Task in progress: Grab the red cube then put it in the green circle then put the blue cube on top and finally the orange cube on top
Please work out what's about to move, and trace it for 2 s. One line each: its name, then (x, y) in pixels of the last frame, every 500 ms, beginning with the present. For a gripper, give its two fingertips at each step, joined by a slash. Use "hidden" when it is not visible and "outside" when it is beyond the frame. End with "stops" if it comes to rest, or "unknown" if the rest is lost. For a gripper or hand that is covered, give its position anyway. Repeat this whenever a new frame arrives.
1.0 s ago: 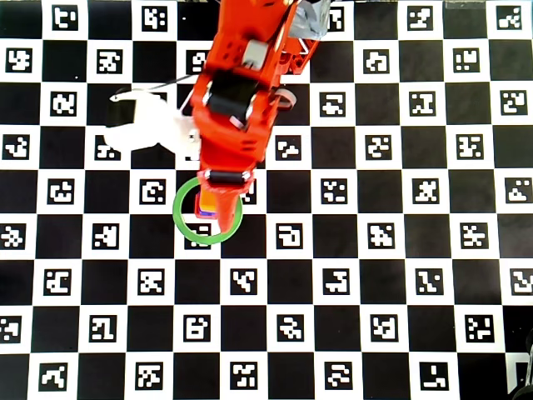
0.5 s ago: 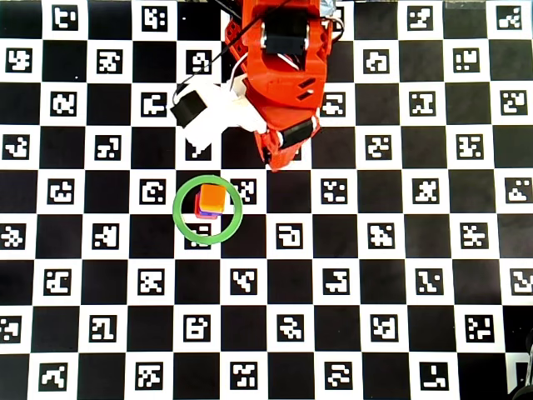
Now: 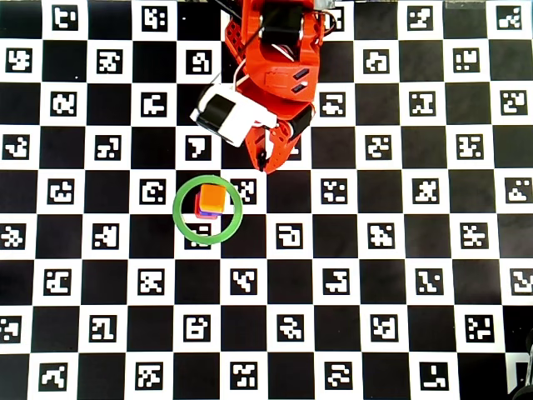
red robot gripper: (267, 173)/(261, 171) (266, 164)/(261, 163) (265, 156)/(260, 157) (264, 153)/(259, 154) (263, 150)/(258, 151)

